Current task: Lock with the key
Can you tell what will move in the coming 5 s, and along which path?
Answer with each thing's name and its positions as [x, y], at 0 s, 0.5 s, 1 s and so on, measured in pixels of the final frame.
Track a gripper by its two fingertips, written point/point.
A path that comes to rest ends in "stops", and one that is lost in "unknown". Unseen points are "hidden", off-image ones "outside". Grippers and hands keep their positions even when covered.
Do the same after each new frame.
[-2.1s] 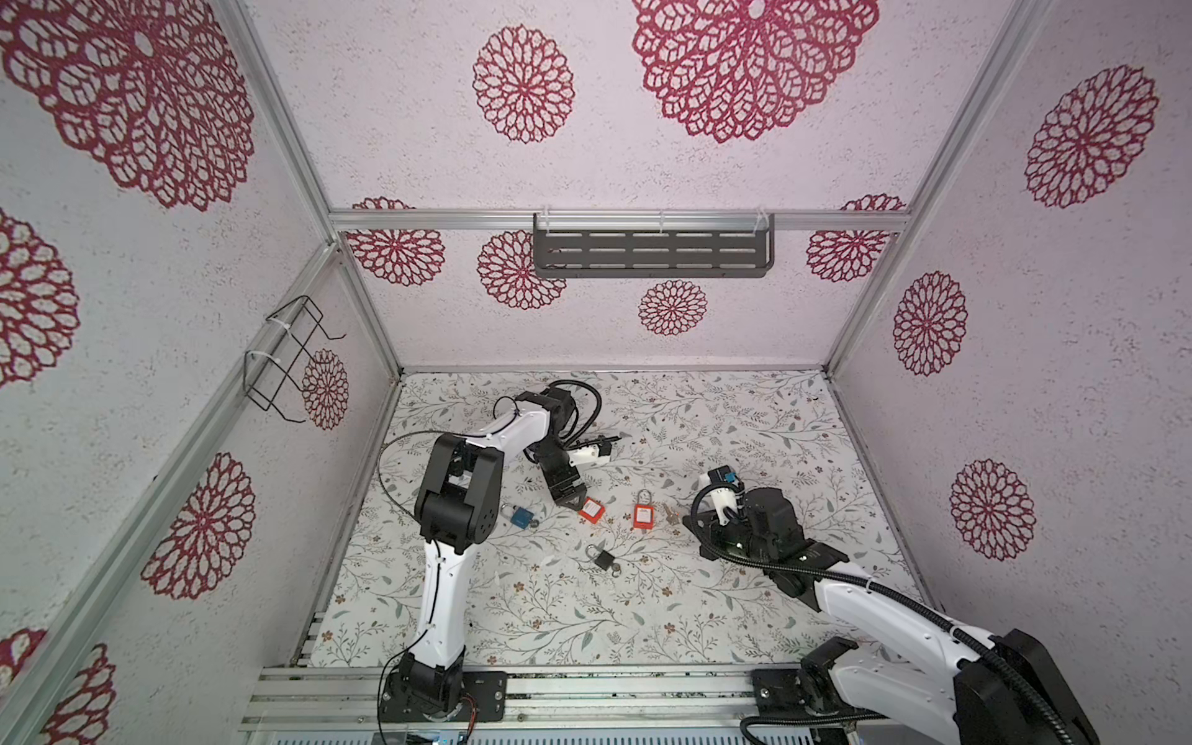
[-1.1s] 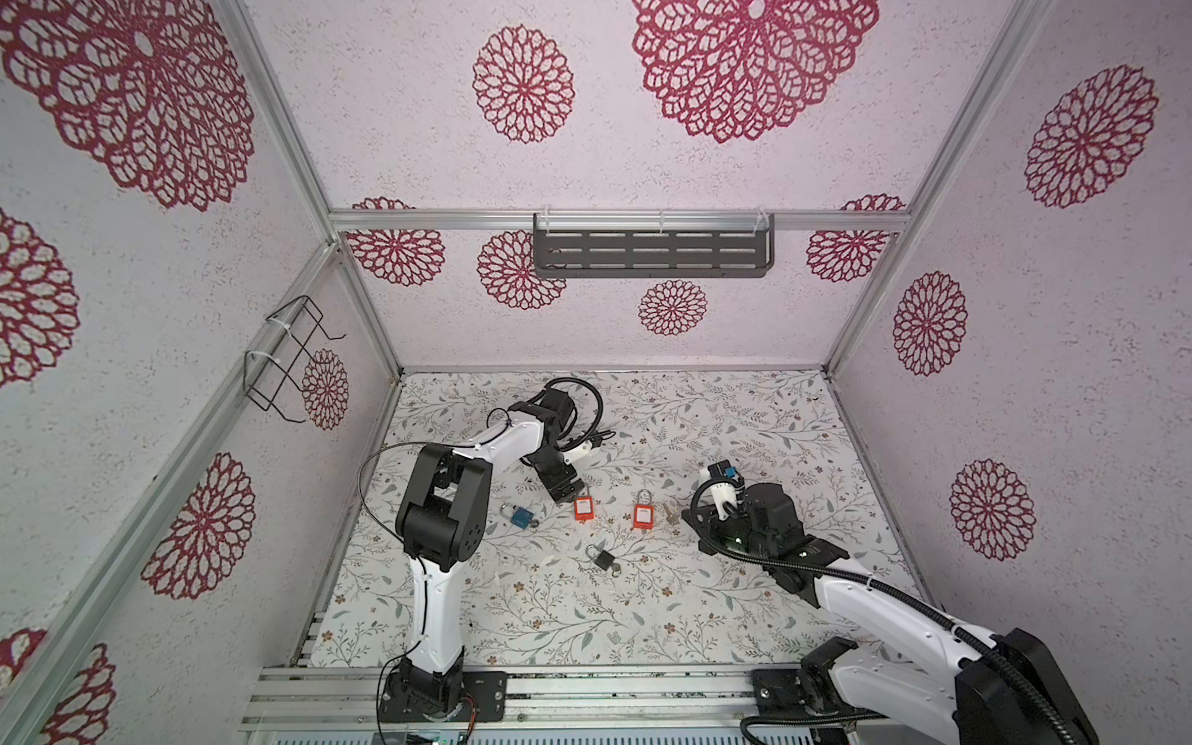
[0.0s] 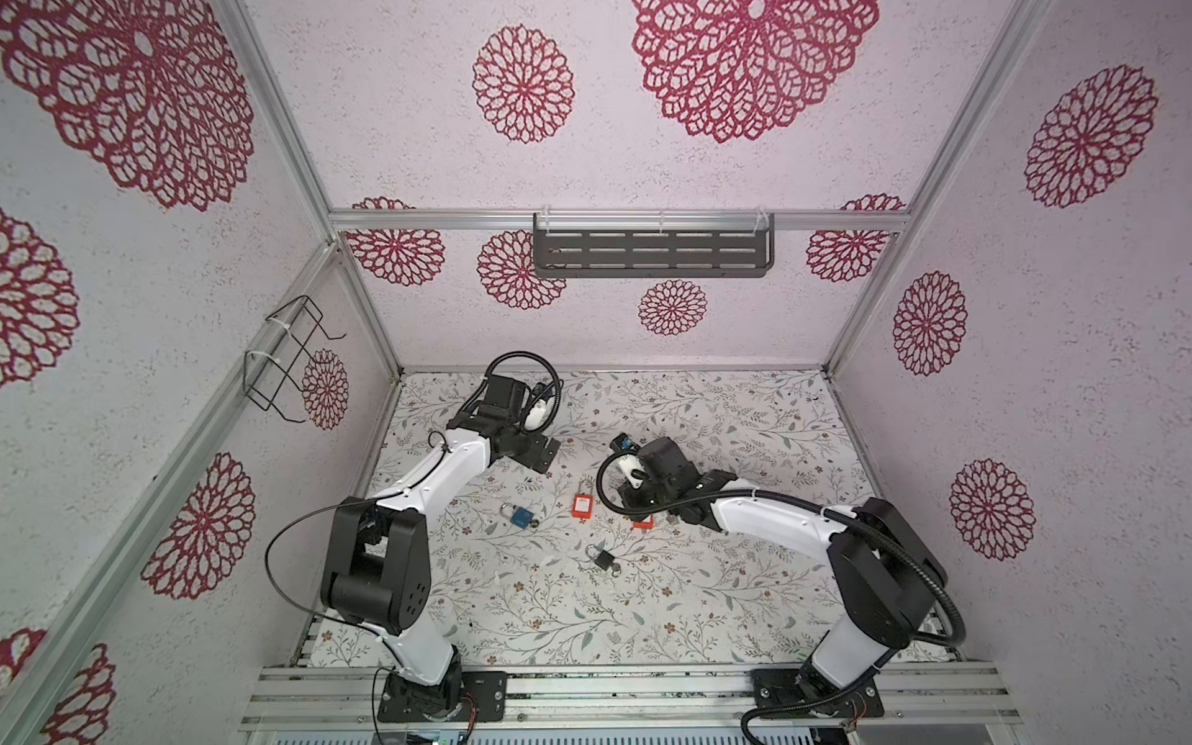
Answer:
robot's left gripper: [515, 435]/[553, 454] [463, 424]/[507, 426] [459, 432]/[504, 431] [458, 433]/[503, 431] [468, 433]/[512, 433] [478, 438]/[522, 440] [480, 440]/[524, 444] [480, 443]/[524, 446] [480, 445]/[524, 449] [483, 443]/[526, 447] [530, 447]/[550, 447]
robot's right gripper: [621, 491]/[622, 491] [611, 492]/[611, 491] [611, 501]/[612, 500] [602, 504]/[610, 495] [591, 525]/[602, 512] [595, 555]/[608, 540] [595, 563]/[609, 548] [597, 571]/[612, 554] [598, 568]/[610, 555] [599, 562]/[609, 551] [615, 506]/[624, 494]

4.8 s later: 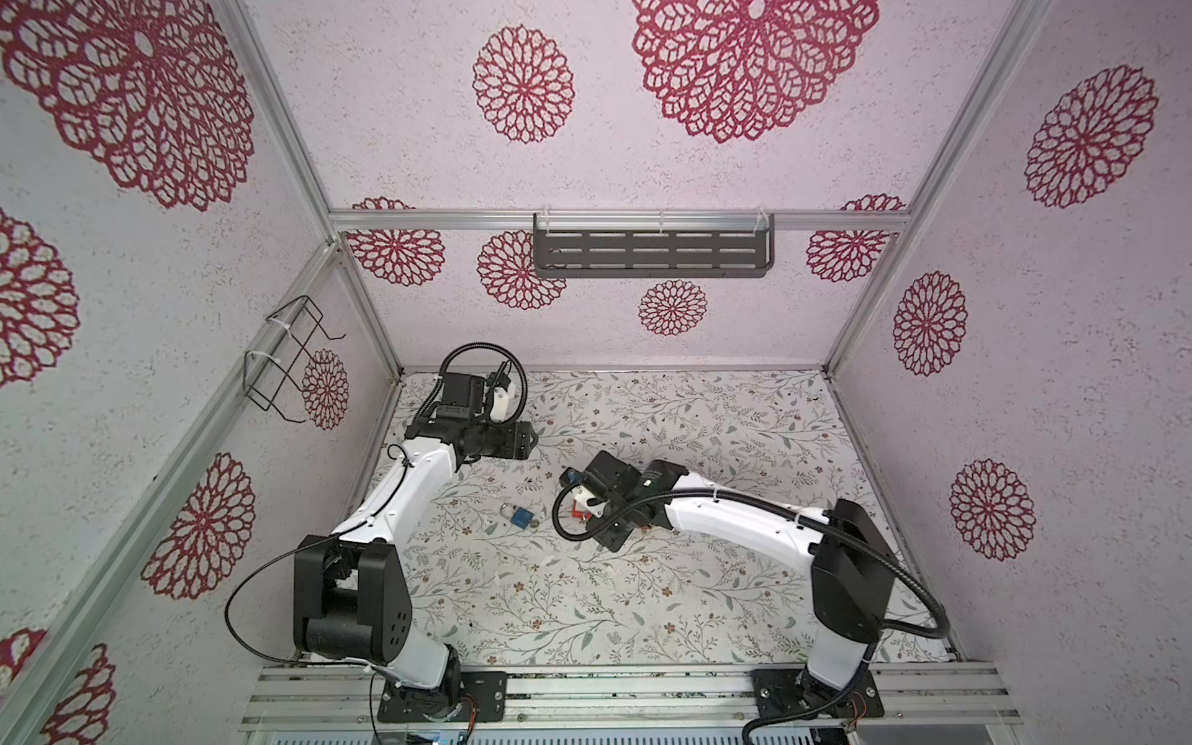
small black padlock: hidden hidden hidden hidden hidden hidden hidden [626, 473] [635, 452] [644, 443] [651, 444]
robot's left gripper: [506, 438]/[537, 440] [570, 464]/[584, 464] [595, 477]/[605, 477] [602, 481]/[608, 481] [605, 480]/[609, 479] [607, 477]/[610, 477] [609, 477]/[611, 477] [612, 477]/[613, 477] [623, 449]/[624, 450] [629, 444]/[630, 447] [636, 444]/[636, 447]
robot's right gripper: [599, 531]/[608, 520] [620, 499]/[628, 486] [621, 494]/[629, 480] [620, 492]/[628, 479] [617, 491]/[625, 478] [615, 492]/[622, 479] [616, 490]/[624, 477] [630, 483]/[645, 454] [660, 490]/[676, 457] [659, 470]/[672, 441] [663, 465]/[674, 440]

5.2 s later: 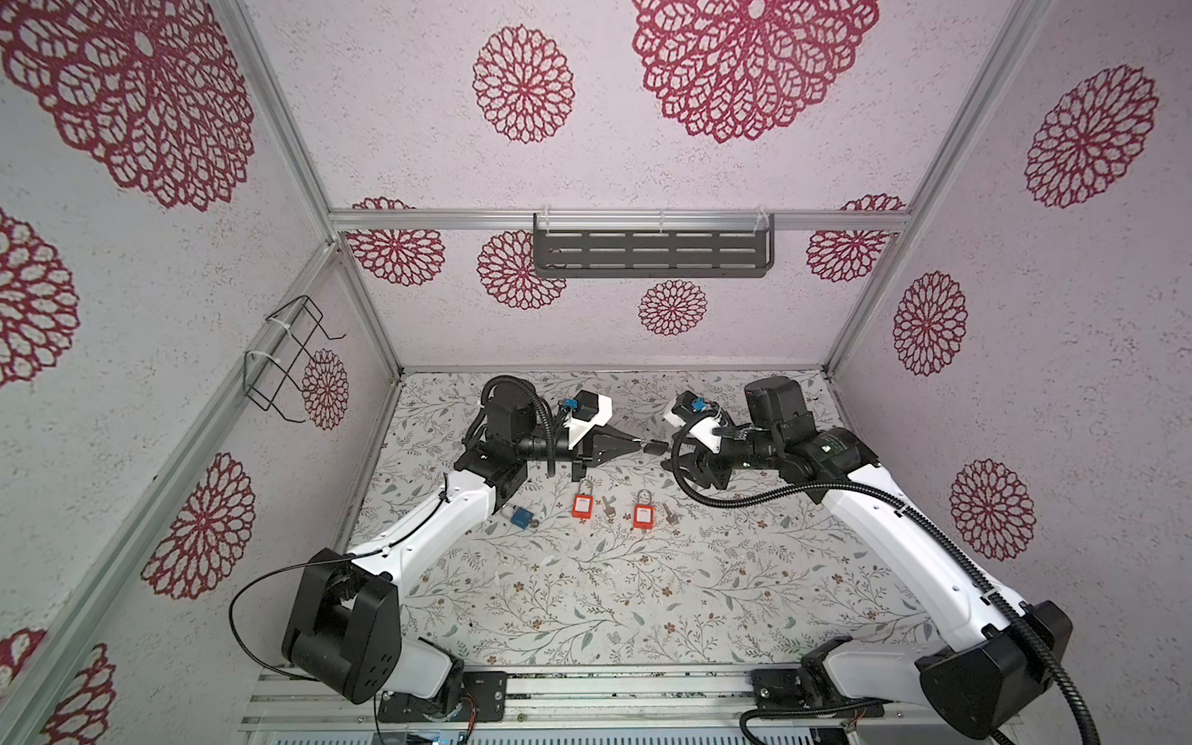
robot's right gripper: [663, 465]/[674, 440] [656, 466]/[661, 447] [651, 463]/[654, 446] [650, 462]/[652, 452] [649, 465]/[650, 459] [644, 467]/[644, 461] [641, 464]/[642, 458] [653, 466]/[654, 460] stops

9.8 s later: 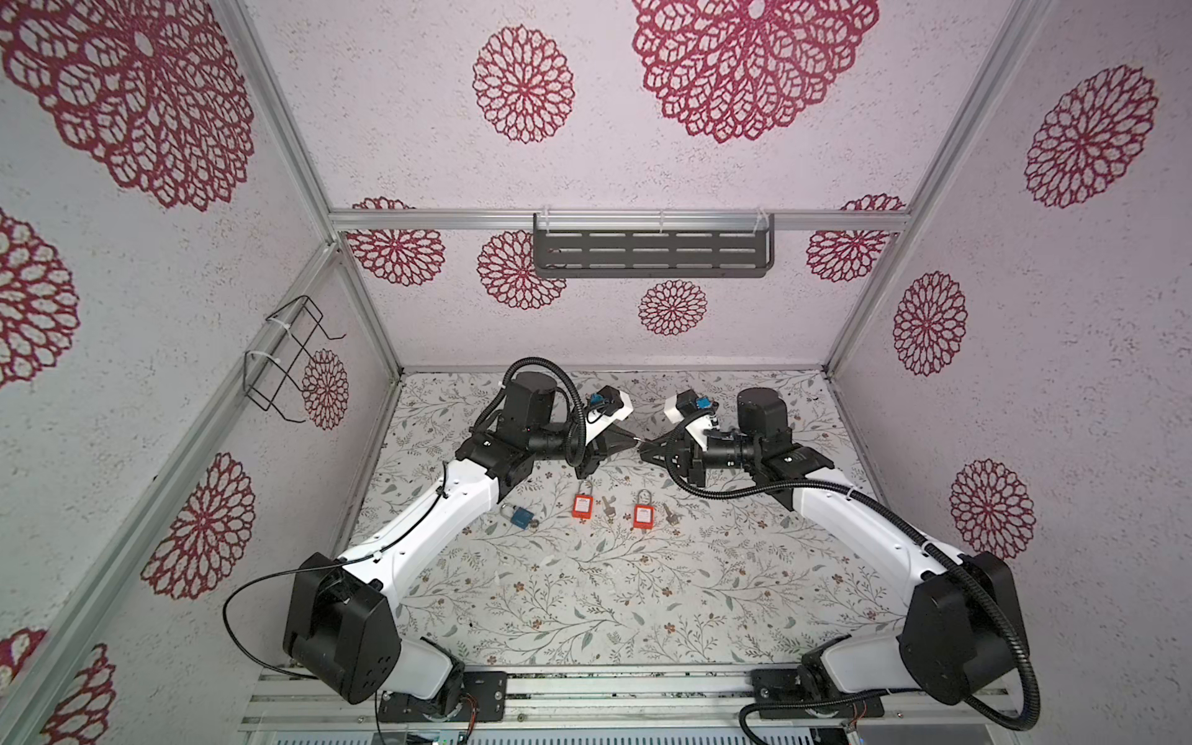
small black padlock: [648, 445] [647, 451] [646, 456] [644, 462] [642, 468] [641, 474] [643, 477] [643, 477] [637, 477] [658, 486] [679, 495]
robot's left gripper: [637, 442]/[638, 445] [639, 442]/[640, 445] [637, 454]/[637, 457] [633, 455]/[633, 458] [631, 462]/[631, 465] [631, 469]/[631, 472] [632, 470]/[633, 473] [633, 469]/[633, 472] [627, 470]/[627, 473] [622, 462]/[622, 465] [666, 472]/[666, 474]
robot's right gripper: [639, 455]/[640, 449] [639, 456]/[640, 451] [646, 470]/[649, 451] [665, 491]/[671, 468] [667, 484]/[670, 474] [664, 484]/[666, 476] [662, 484]/[663, 479] [661, 483]/[661, 482] [665, 488]/[665, 487] [684, 500]/[684, 499] [744, 496]/[745, 496]

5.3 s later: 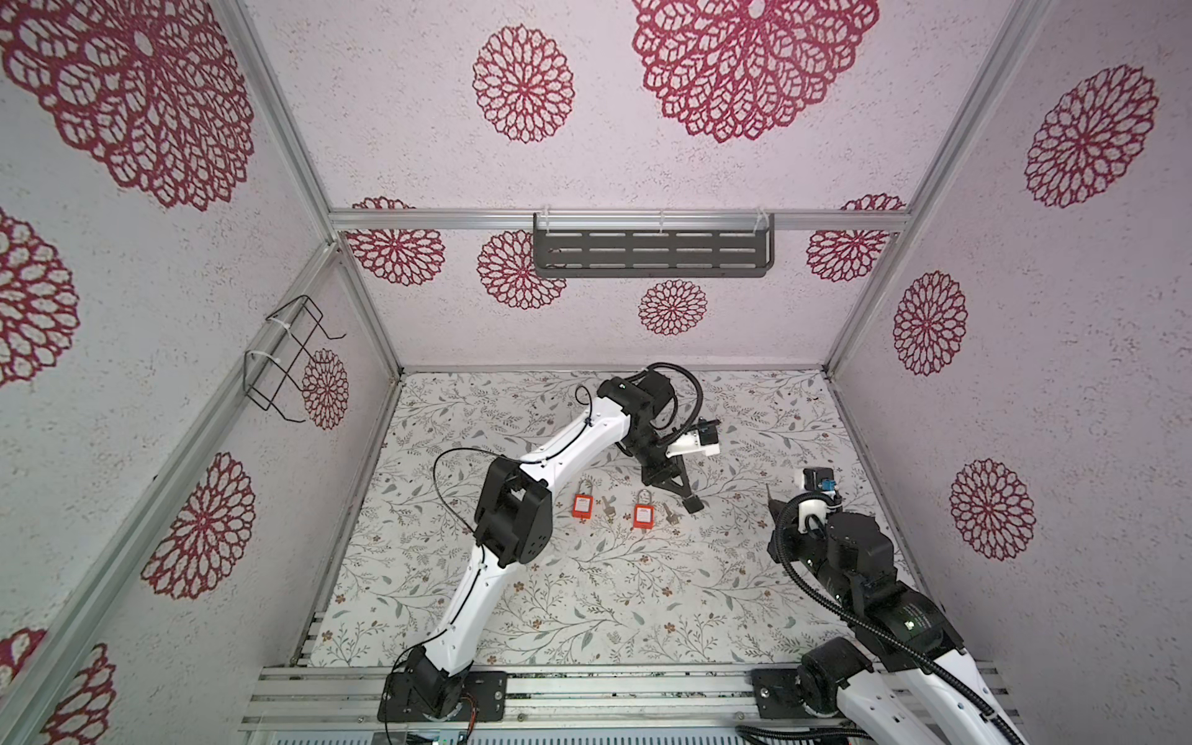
robot's left gripper: [689, 493]/[689, 495] [699, 508]/[700, 510] [699, 518]/[699, 520] [706, 509]/[707, 518] [710, 491]/[715, 507] [649, 418]/[664, 433] [573, 423]/[595, 436] [546, 427]/[572, 436] [532, 432]/[561, 439] [513, 434]/[553, 443] [455, 440]/[504, 434]
robot's right gripper: [769, 505]/[770, 505] [761, 520]/[762, 520] [750, 527]/[751, 527] [749, 532]/[750, 532] [748, 533]/[749, 533] [738, 540]/[739, 540] [732, 535]/[732, 535] [722, 525]/[723, 525] [715, 522]/[721, 524] [710, 491]/[729, 491] [615, 479]/[630, 467]

